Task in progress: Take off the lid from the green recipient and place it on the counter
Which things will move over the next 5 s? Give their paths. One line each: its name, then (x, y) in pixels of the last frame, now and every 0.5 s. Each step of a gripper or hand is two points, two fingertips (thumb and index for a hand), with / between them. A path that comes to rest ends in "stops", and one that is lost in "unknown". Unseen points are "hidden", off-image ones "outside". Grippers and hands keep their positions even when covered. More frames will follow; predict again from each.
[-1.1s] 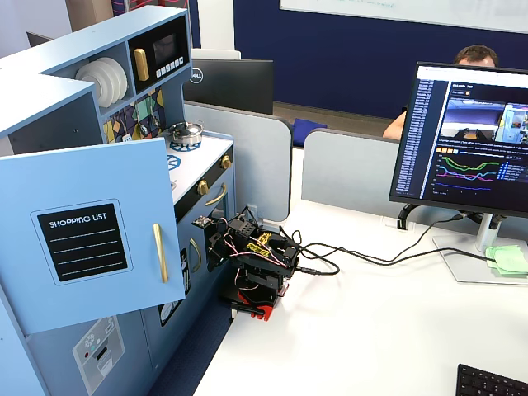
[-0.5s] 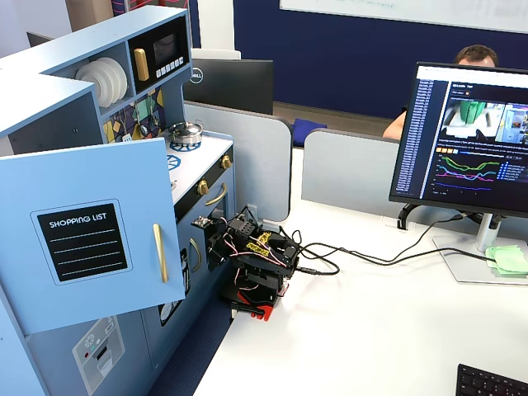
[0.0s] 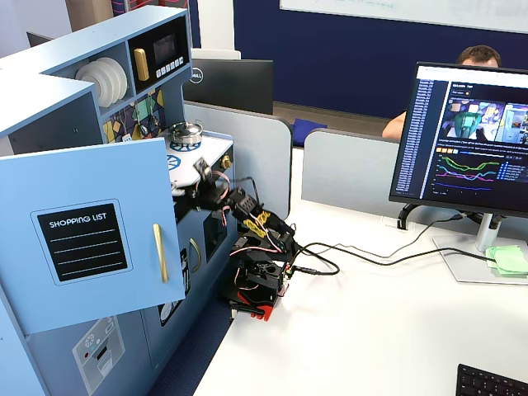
green lid: hidden hidden hidden hidden hidden (146, 138) (164, 142) (166, 152) (168, 161) (170, 167) (170, 167)
black robot gripper: (164, 210)/(162, 196) (152, 179)/(152, 162) (143, 175)/(144, 158) (140, 171)/(141, 161) (144, 160)/(144, 153) (156, 146)/(157, 139) (167, 151)/(169, 145) (167, 161)/(168, 154) (166, 170)/(167, 163) (182, 210)/(182, 205) (207, 262)/(205, 259)
human hand: outside outside (487, 37)/(496, 30) (512, 64)/(521, 64) outside outside outside outside outside outside outside

